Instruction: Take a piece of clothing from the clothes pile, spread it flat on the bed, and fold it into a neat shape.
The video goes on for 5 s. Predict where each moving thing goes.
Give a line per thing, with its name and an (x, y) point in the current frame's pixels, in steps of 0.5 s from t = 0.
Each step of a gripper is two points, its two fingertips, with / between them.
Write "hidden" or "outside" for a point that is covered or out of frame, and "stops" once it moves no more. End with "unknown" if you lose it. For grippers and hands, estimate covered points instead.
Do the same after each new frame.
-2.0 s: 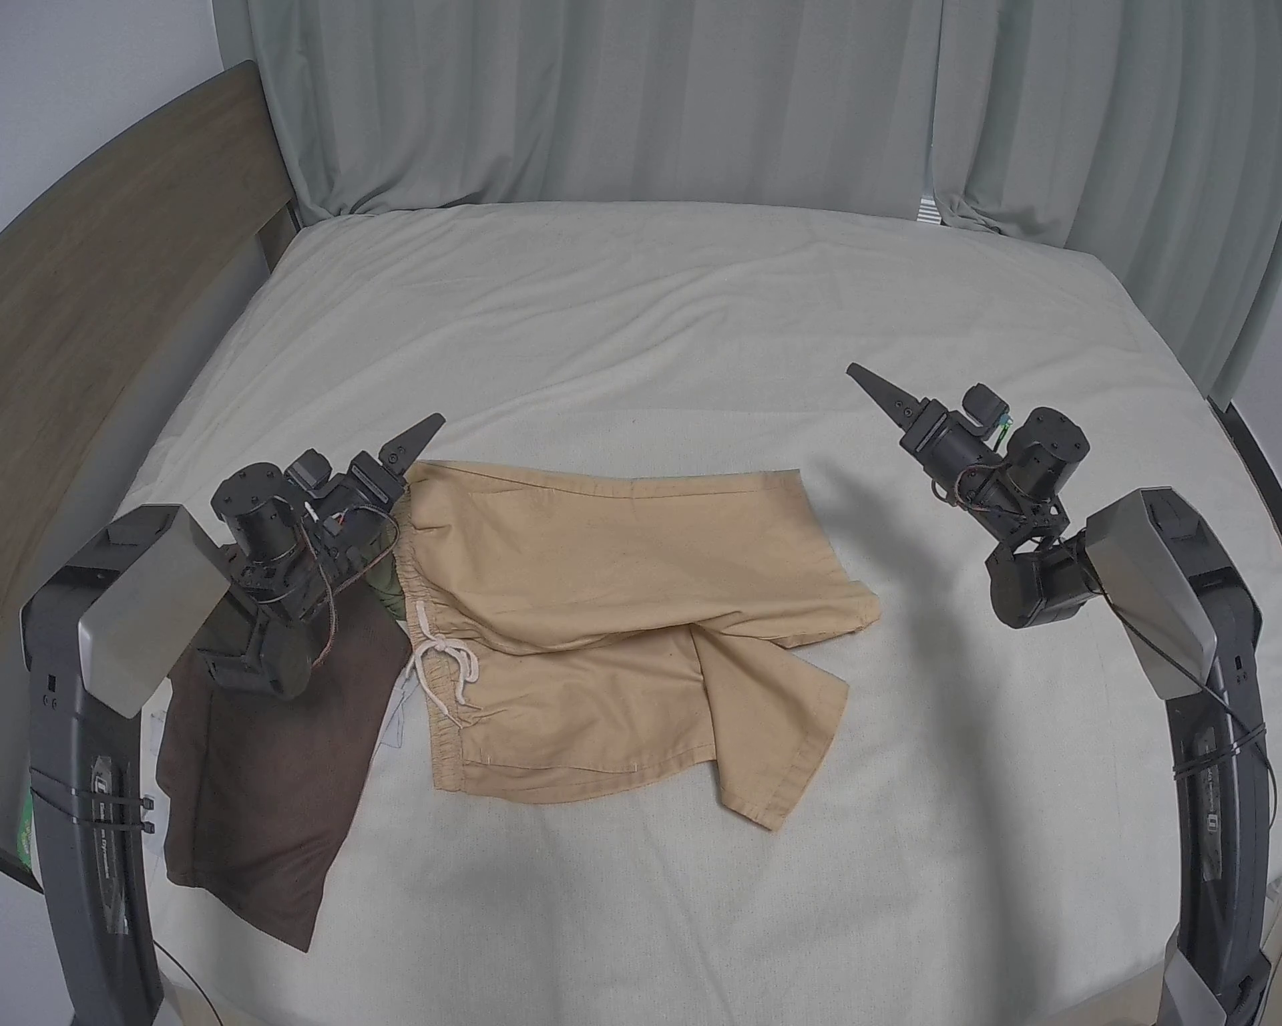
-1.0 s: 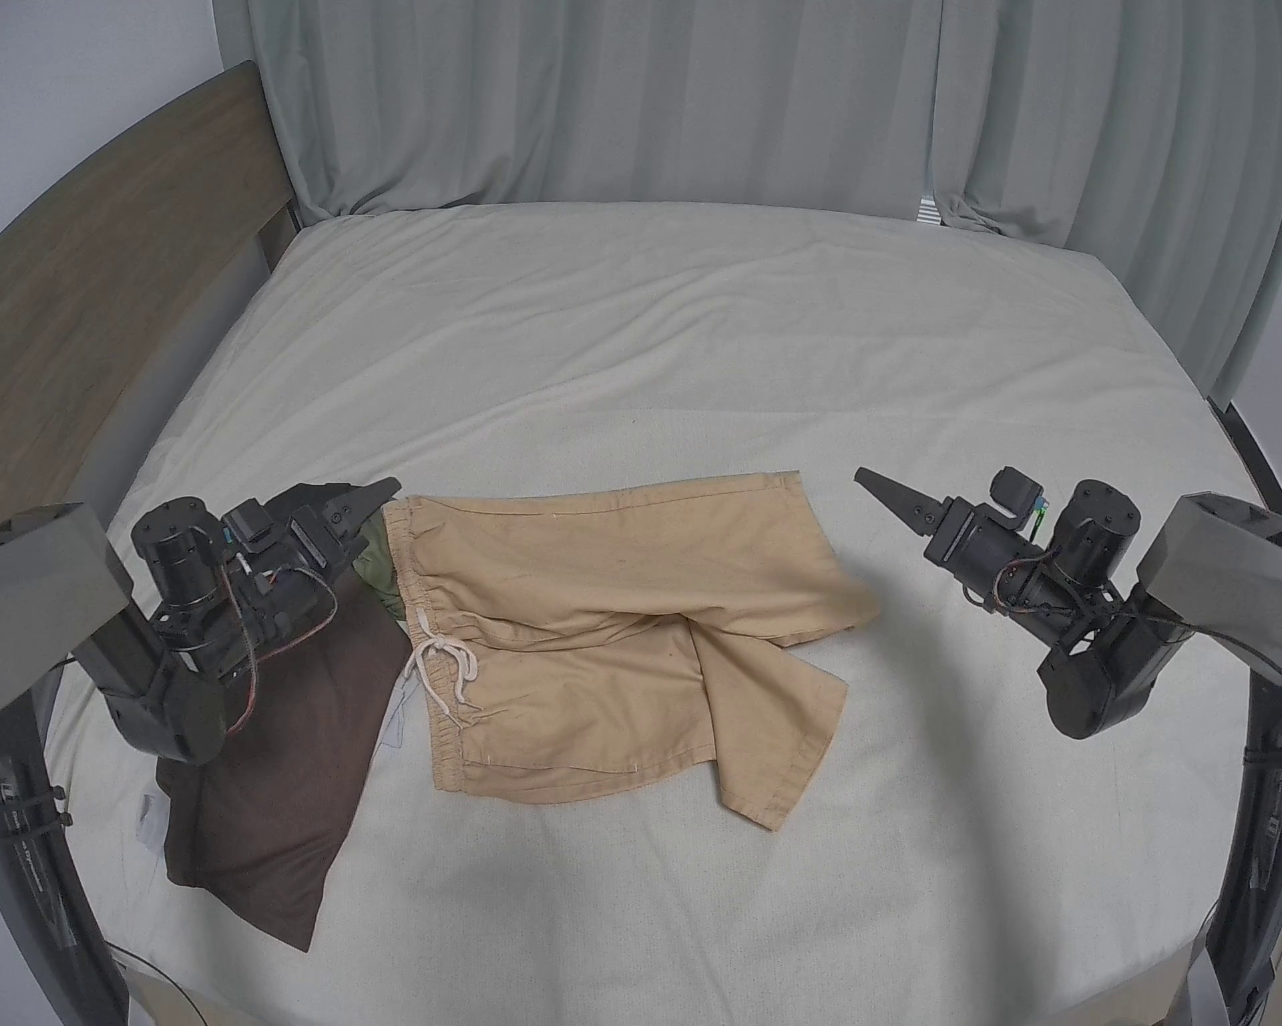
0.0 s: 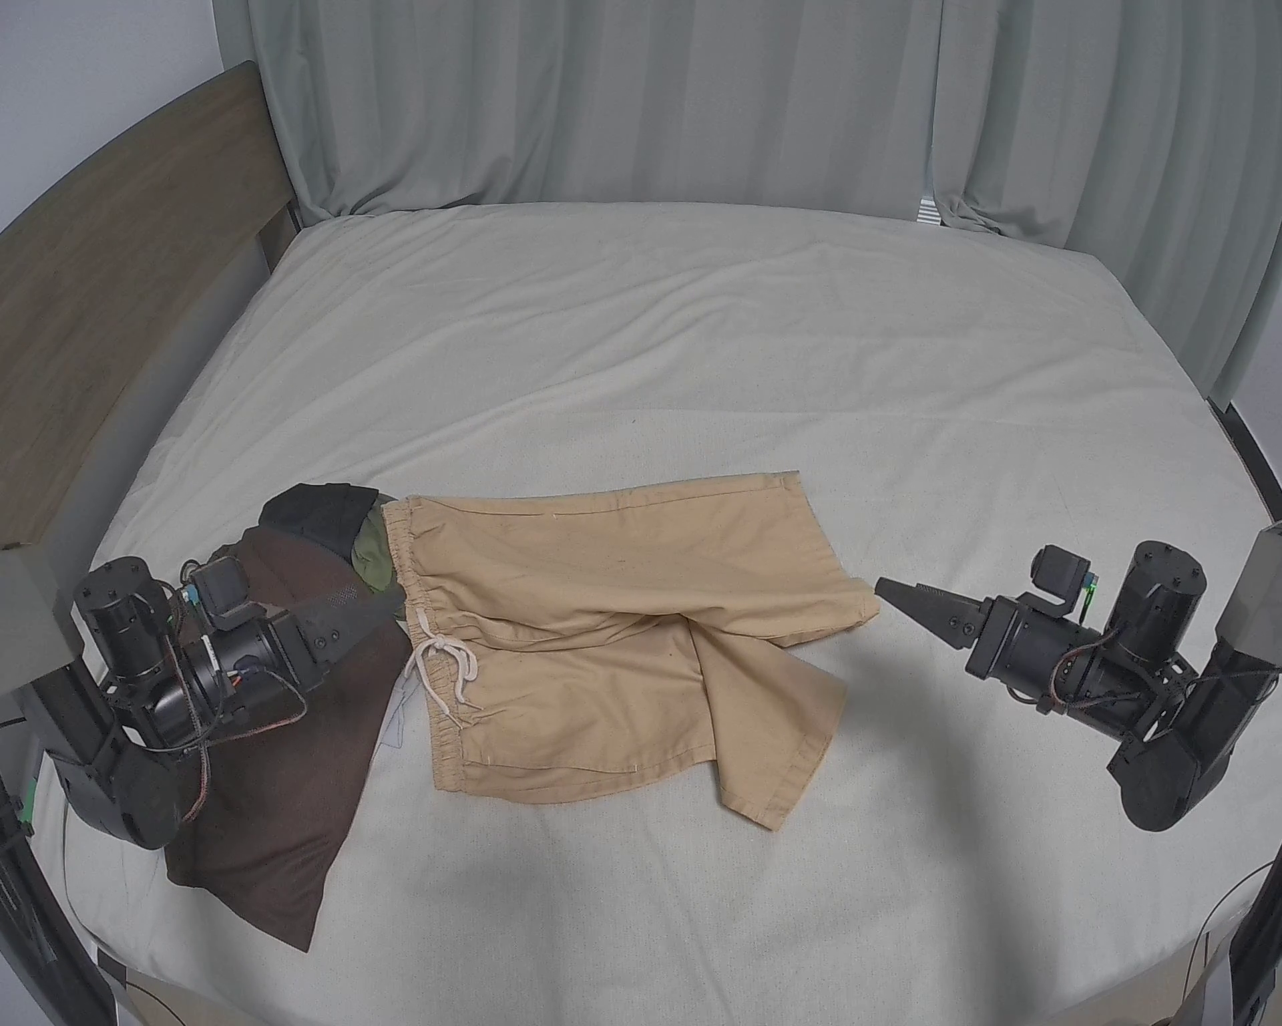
tan drawstring shorts: (629, 635) (629, 635) (629, 635) (629, 635) (629, 635) (626, 637) (619, 643) (612, 649) stops
robot's left gripper: (351, 586)/(396, 590) (367, 641)/(417, 654) (390, 697)/(443, 714) (413, 734)/(468, 747) (426, 756)/(482, 762) (450, 762)/(497, 764) (445, 762)/(450, 762) (405, 756)/(409, 756) (391, 750)/(419, 750) (377, 725)/(425, 727) (370, 709)/(418, 711)
robot's right gripper: (884, 578)/(921, 583) (864, 626)/(905, 631) (847, 659)/(890, 664) (848, 663)/(891, 668) (847, 663)/(890, 668) (847, 662)/(890, 667) (847, 666)/(891, 672) (839, 691)/(884, 691) (817, 710)/(865, 711) (772, 709)/(821, 725) (759, 675)/(807, 703)

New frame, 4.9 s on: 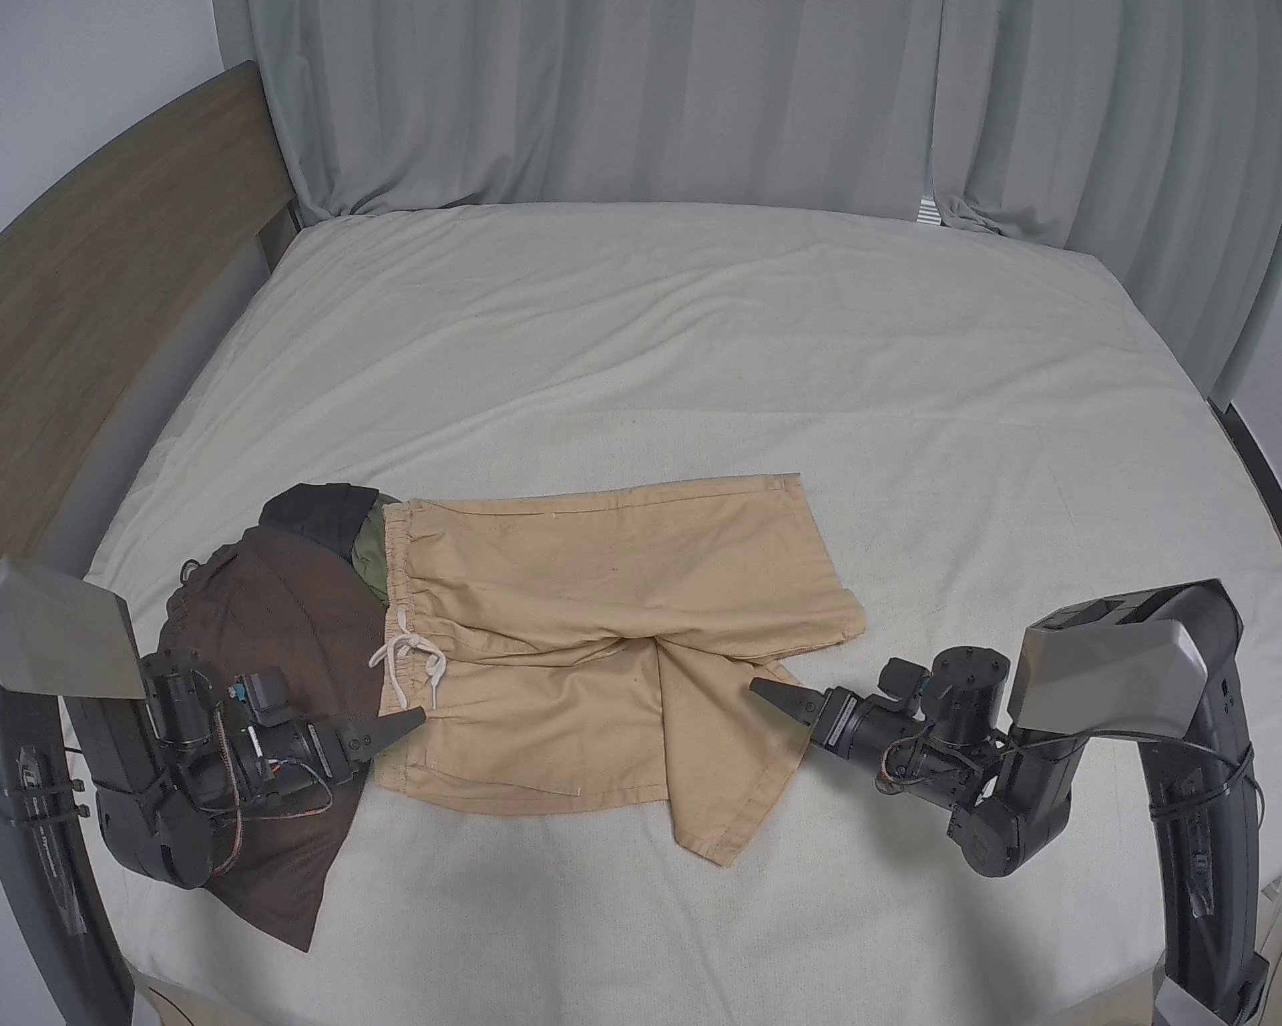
robot's left gripper: (371, 711)/(419, 713) (375, 710)/(424, 713) (382, 713)/(430, 718) (388, 715)/(436, 720) (393, 718)/(442, 724) (396, 718)/(445, 723) (395, 718)/(445, 724) (388, 720)/(437, 723) (374, 750)/(421, 748) (380, 774)/(430, 778) (394, 767)/(432, 771)
robot's right gripper: (758, 679)/(806, 706) (766, 666)/(812, 697) (796, 677)/(799, 679) (827, 640)/(830, 642) (854, 608)/(856, 610) (869, 583)/(871, 585) (865, 571)/(875, 581) (866, 568)/(911, 604) (856, 570)/(902, 605) stops

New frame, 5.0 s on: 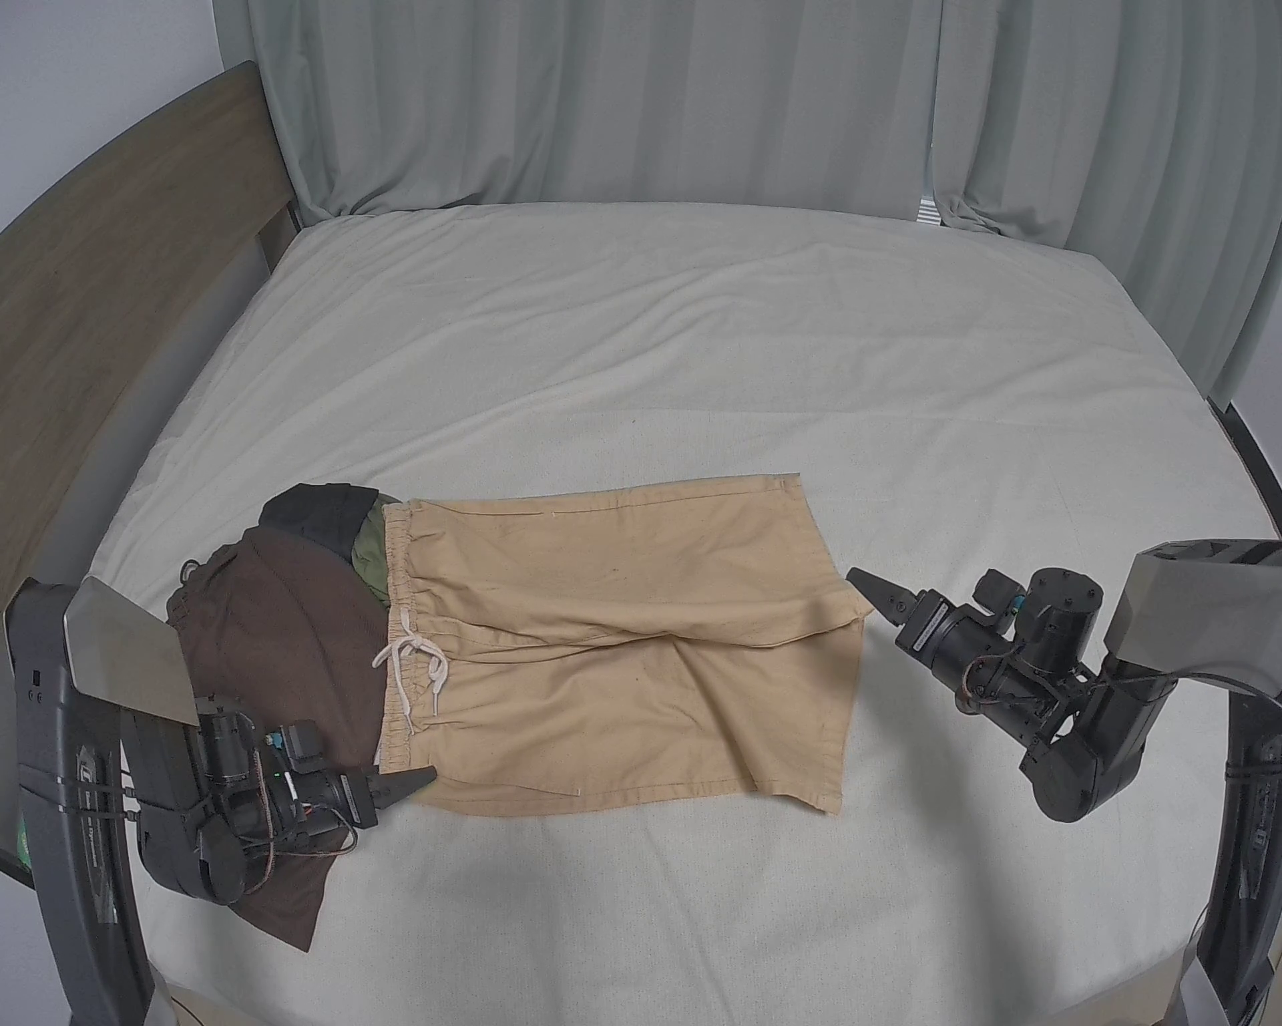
tan drawstring shorts: (621, 645) (621, 645) (621, 645) (621, 645) (621, 645) (625, 651) (629, 676) (633, 701) stops
robot's left gripper: (394, 767)/(432, 771) (409, 764)/(413, 764) (408, 759)/(412, 760) (408, 757)/(412, 758) (409, 757)/(413, 757) (408, 741)/(412, 740) (395, 774)/(399, 773) (390, 831)/(394, 831) (387, 851)/(391, 852) (379, 850)/(382, 851) (371, 841)/(374, 843)
robot's right gripper: (855, 569)/(902, 604) (842, 678)/(894, 708) (821, 742)/(872, 776) (788, 759)/(833, 805) (812, 772)/(817, 777) (842, 780)/(844, 783) (879, 805)/(882, 807) (892, 840)/(895, 842) (895, 849)/(898, 851) (888, 841)/(892, 842) (891, 814)/(895, 815)

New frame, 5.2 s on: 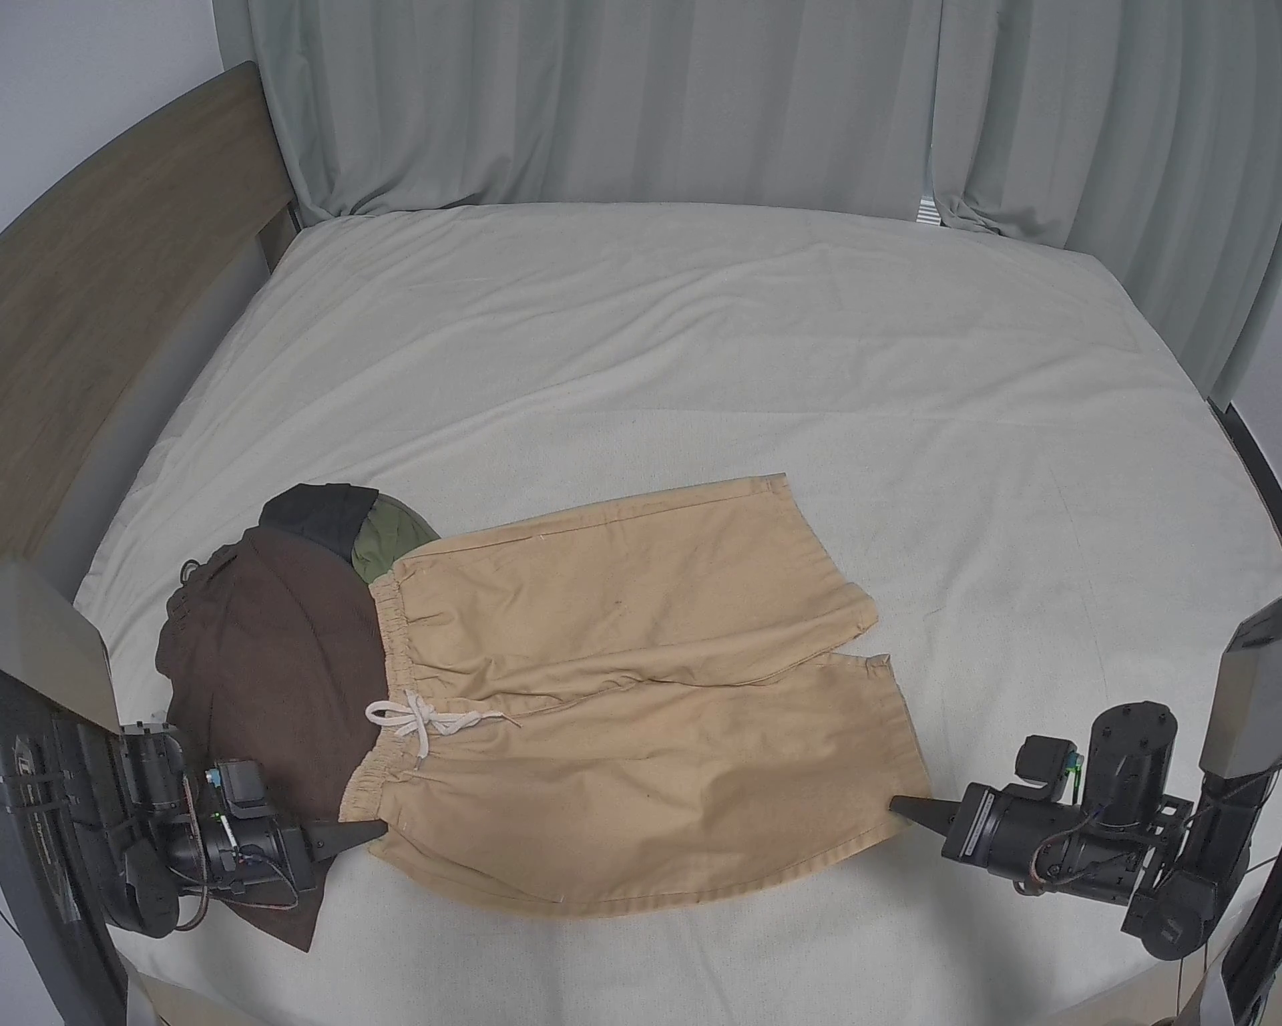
tan drawstring shorts: (629, 705) (631, 695) (632, 682) (626, 655) (626, 634) (635, 619) (643, 605) (643, 598) (637, 595) stops
robot's left gripper: (379, 825)/(381, 827) (379, 781)/(382, 782) (375, 743)/(378, 744) (372, 722)/(374, 722) (370, 697)/(373, 697) (368, 673)/(371, 671) (368, 647)/(371, 645) (364, 617)/(367, 614) (369, 597)/(372, 594) (381, 594)/(384, 591) (381, 593)/(385, 589)
robot's right gripper: (897, 798)/(900, 799) (902, 775)/(905, 777) (914, 750)/(917, 751) (926, 696)/(929, 698) (905, 610)/(908, 612) (892, 553)/(894, 555) (894, 517)/(897, 520) (879, 463)/(882, 466) (853, 445)/(856, 448) (819, 431)/(821, 434) (802, 432)/(806, 436)

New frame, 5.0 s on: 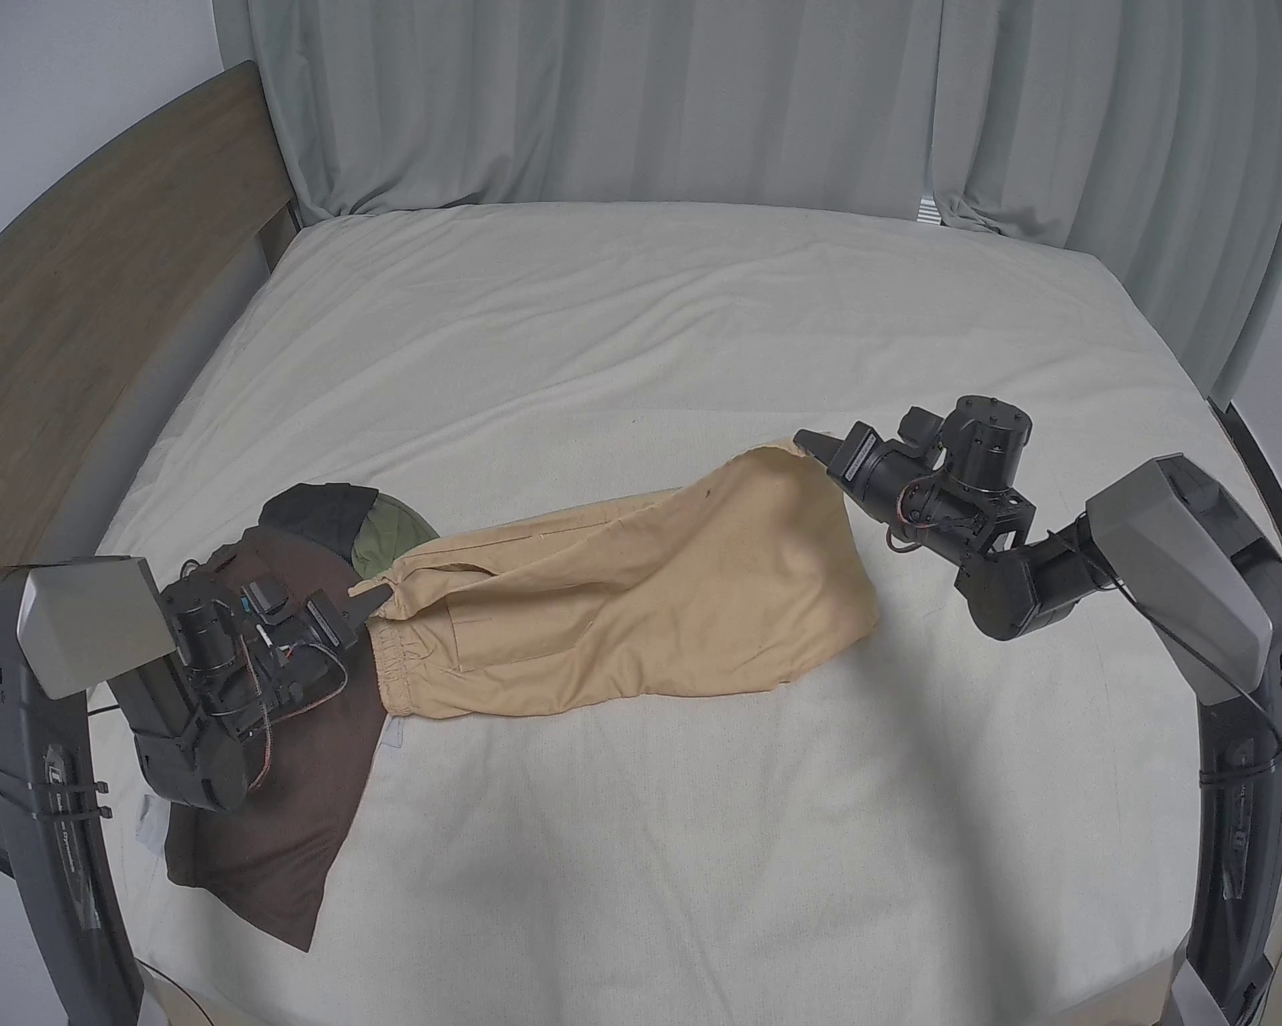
robot's left gripper: (381, 593)/(385, 589) (357, 588)/(391, 550) (345, 587)/(380, 549) (343, 589)/(386, 565) (333, 590)/(383, 577) (328, 595)/(384, 594) (327, 594)/(383, 593) (324, 593)/(381, 591) stops
robot's right gripper: (802, 432)/(806, 436) (783, 416)/(827, 457) (797, 486)/(840, 524) (812, 572)/(850, 601) (798, 595)/(839, 622) (786, 629)/(829, 654) (767, 649)/(815, 674) (750, 642)/(799, 668) (728, 628)/(773, 658) (729, 641)/(748, 655) (751, 657)/(753, 659)

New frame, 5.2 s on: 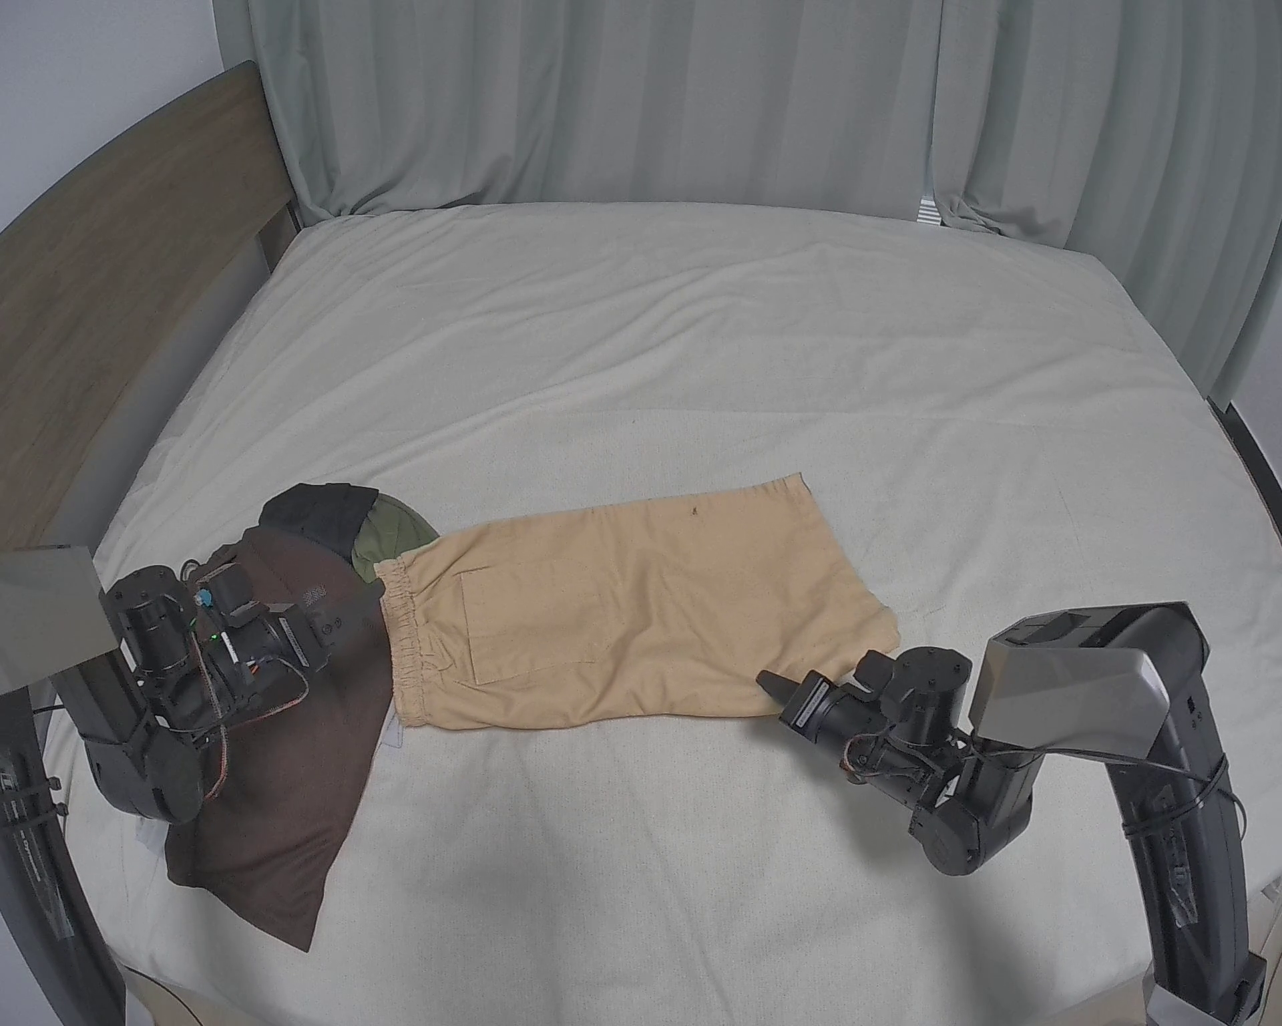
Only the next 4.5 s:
tan drawstring shorts: (639, 615) (693, 669) (715, 695) stops
robot's left gripper: (321, 587)/(377, 585) (321, 588)/(376, 585) (338, 594)/(389, 597) (355, 605)/(404, 611) (375, 625)/(424, 631) (384, 648)/(430, 655) (421, 712)/(467, 718) (455, 761)/(502, 767) (487, 762)/(533, 754) (503, 734)/(549, 716)
robot's right gripper: (763, 669)/(766, 671) (824, 730)/(827, 732) (855, 758)/(859, 760) (797, 817)/(865, 831) (764, 805)/(833, 804) (816, 696)/(866, 689) (835, 672)/(881, 667) (842, 665)/(887, 661) (837, 675)/(885, 665) (831, 685)/(880, 674)

